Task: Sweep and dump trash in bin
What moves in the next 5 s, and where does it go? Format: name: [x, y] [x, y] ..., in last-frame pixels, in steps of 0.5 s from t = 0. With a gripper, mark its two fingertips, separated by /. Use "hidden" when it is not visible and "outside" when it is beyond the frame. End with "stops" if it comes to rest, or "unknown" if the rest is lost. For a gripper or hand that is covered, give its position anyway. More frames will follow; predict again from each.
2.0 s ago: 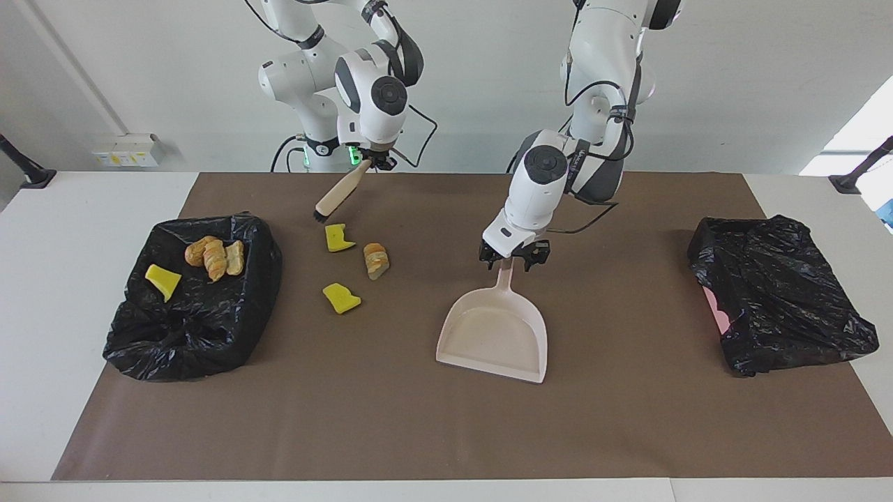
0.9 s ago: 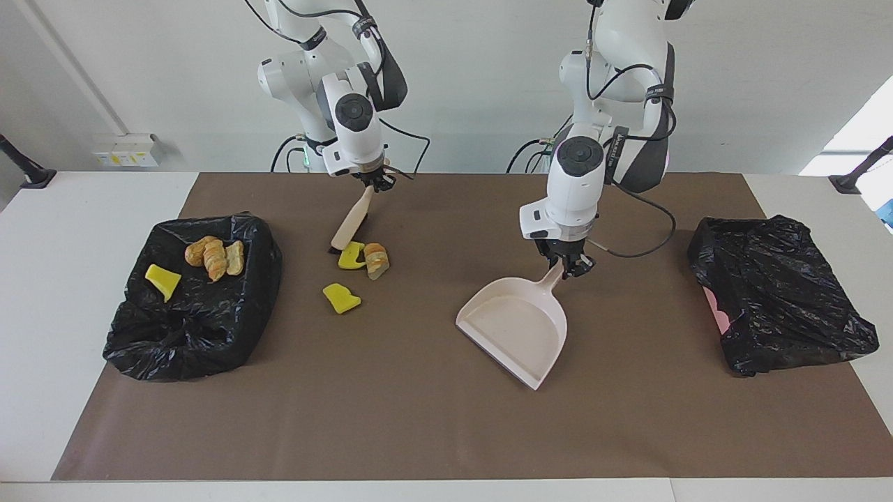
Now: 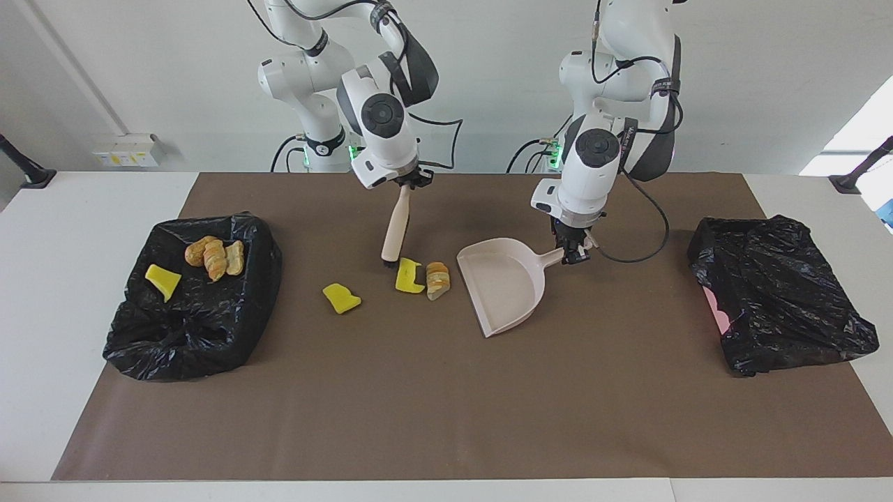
beige hand brush: [396, 226] [343, 243] [326, 263] [369, 268] [441, 265] [463, 266] [431, 238] [445, 214] [473, 213] stops
pale pink dustpan: [502, 283] [500, 284] [500, 284] [500, 284] [500, 284] [503, 286] [519, 298] [590, 304] [711, 294] [792, 268] [815, 248]
yellow sponge piece: [409, 276] [409, 273] [409, 272] [421, 268] [463, 269] [493, 276] [502, 291] [567, 301] [681, 300] [762, 275] [777, 254]
yellow sponge piece: [340, 297] [340, 297] [348, 298] [394, 291] [469, 285] [509, 294] [527, 306] [601, 311] [720, 301] [800, 275] [817, 257]
small croissant: [437, 280] [437, 280] [437, 280] [444, 280] [484, 276] [517, 275] [528, 283] [592, 285] [697, 277] [772, 253] [805, 234]
robot's left gripper: [560, 252]/[565, 262] [556, 255]/[562, 266] [556, 255]/[562, 266] [557, 255]/[563, 266] [558, 255]/[563, 265] [559, 255]/[565, 265] [557, 253]/[566, 262] [606, 245]/[620, 252] [702, 227]/[718, 230] [775, 202]/[790, 203] [830, 178]/[848, 182]
robot's right gripper: [401, 185]/[411, 187] [349, 194]/[360, 197] [305, 230]/[316, 231] [362, 227]/[372, 227] [427, 229]/[437, 228] [459, 229]/[468, 226] [396, 194]/[407, 193] [433, 173]/[443, 172] [463, 178]/[472, 178] [471, 187]/[480, 187] [465, 186]/[488, 186]

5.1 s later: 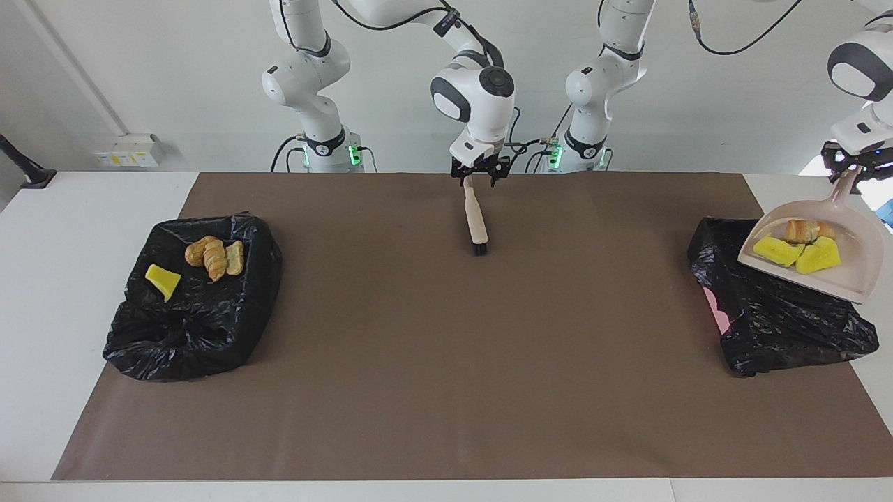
pale pink dustpan: [816, 245] [834, 246] [849, 239] [855, 230] [822, 254] [734, 288] [632, 320] [545, 339] [495, 343] [482, 338] [480, 335]
yellow sponge piece: [777, 251] [756, 262] [754, 265] [758, 265] hidden [765, 264] stops
yellow sponge piece: [818, 255] [795, 275] [786, 282] [786, 283] hidden [794, 280] stops
small croissant: [808, 231] [782, 250] [785, 257] [783, 258] hidden [780, 259] stops
robot's left gripper: [838, 177]/[855, 181] [871, 179]/[890, 185] outside outside [860, 174]/[883, 178] [734, 212]/[753, 215] [618, 250]/[634, 252] [531, 275]/[545, 277] [497, 279]/[510, 281] [479, 276]/[492, 277] [466, 276]/[488, 275]
robot's right gripper: [463, 185]/[490, 185] [436, 173]/[473, 172] [391, 171]/[434, 167] [321, 175]/[367, 168] [247, 178]/[296, 176] [186, 171]/[235, 174] stops

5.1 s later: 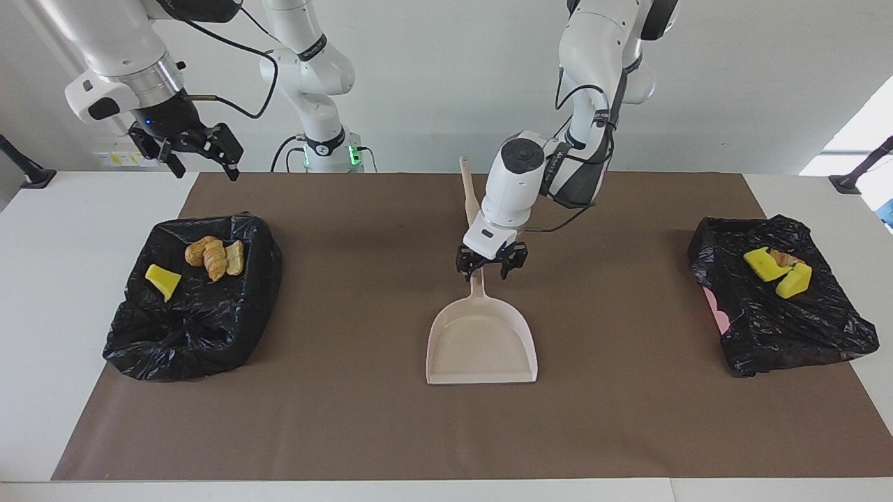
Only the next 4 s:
robot's left gripper: [469, 279]/[500, 277] [549, 281]/[588, 272] [626, 259]/[667, 252] [678, 244]/[722, 241] [699, 207]/[748, 204] [710, 176]/[760, 174] [711, 165]/[762, 163] stops

